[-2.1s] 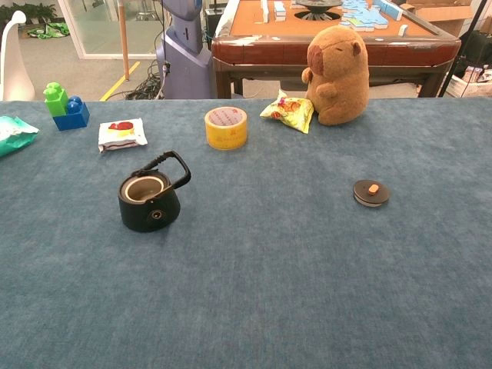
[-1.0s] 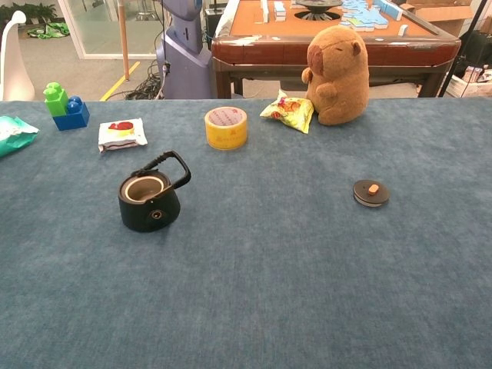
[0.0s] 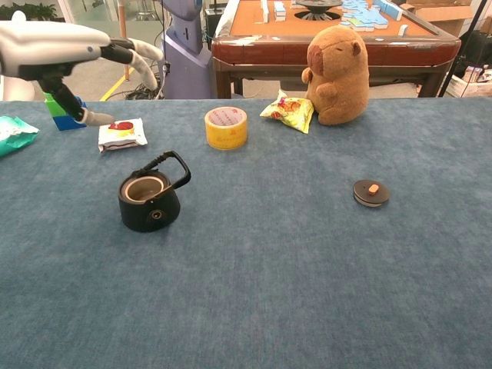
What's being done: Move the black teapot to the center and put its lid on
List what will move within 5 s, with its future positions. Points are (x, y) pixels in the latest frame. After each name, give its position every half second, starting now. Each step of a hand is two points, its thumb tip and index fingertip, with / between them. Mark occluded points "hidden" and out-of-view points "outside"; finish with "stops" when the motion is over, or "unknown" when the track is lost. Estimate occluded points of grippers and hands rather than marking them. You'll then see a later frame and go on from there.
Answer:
black teapot: (151, 197) (151, 197) (151, 197) (151, 197) (151, 197) (151, 197) (151, 197) (155, 192) (159, 169) (192, 171) (228, 176)
left robot hand: (113, 120)/(154, 88) (153, 145)/(186, 120) (165, 159)/(196, 139) (169, 168)/(197, 151) (172, 174)/(197, 159) (178, 173)/(192, 167) (182, 172)/(187, 168) (167, 153)/(171, 149) (165, 129)/(165, 125) (195, 123)/(194, 117) (236, 131)/(235, 125)

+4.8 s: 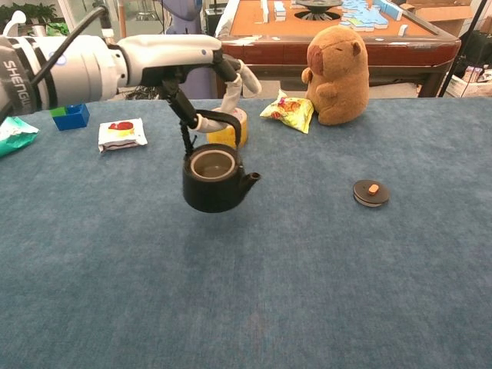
black teapot: (216, 170) (245, 184) (268, 198) stops
left robot hand: (224, 125)/(223, 119) (253, 140)/(253, 134) (275, 151)/(274, 144) (277, 158)/(278, 150) (275, 161)/(311, 117) (239, 128)/(278, 69) (127, 94)/(160, 26) outside outside outside outside
right robot hand: outside outside outside outside outside outside outside (490, 141)/(449, 94) (472, 157)/(420, 109) (443, 181)/(392, 137) (415, 198)/(375, 160)

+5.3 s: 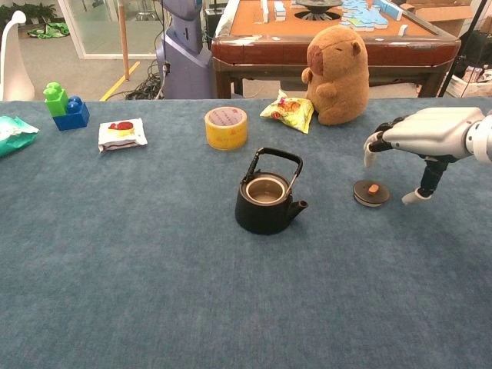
round black lid with orange knob: (371, 193) (371, 193) (371, 193) (372, 193) (360, 183) (314, 169) (272, 163) (264, 174) (262, 181) (264, 188) (264, 188)
right robot hand: (404, 201)/(368, 165) (390, 205)/(359, 174) (386, 207)/(358, 179) (381, 209)/(356, 182) (367, 198)/(344, 172) (323, 184)/(299, 160) (281, 178)/(256, 155) (275, 189)/(249, 165) (275, 192)/(244, 168) (278, 190)/(241, 166) (285, 193)/(246, 170)

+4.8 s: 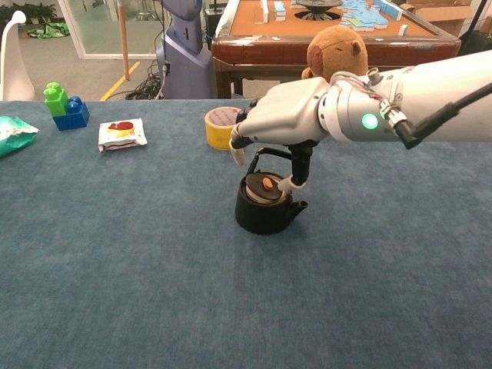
right robot hand: (280, 187)/(241, 164) (291, 202)/(250, 180) (301, 192)/(260, 169) (339, 160)/(298, 133) (402, 144)/(360, 112) (362, 177)/(319, 147) (311, 197)/(270, 170) (291, 204)/(253, 178) (301, 199)/(262, 173) (349, 149)/(314, 115) (468, 107)/(455, 58)

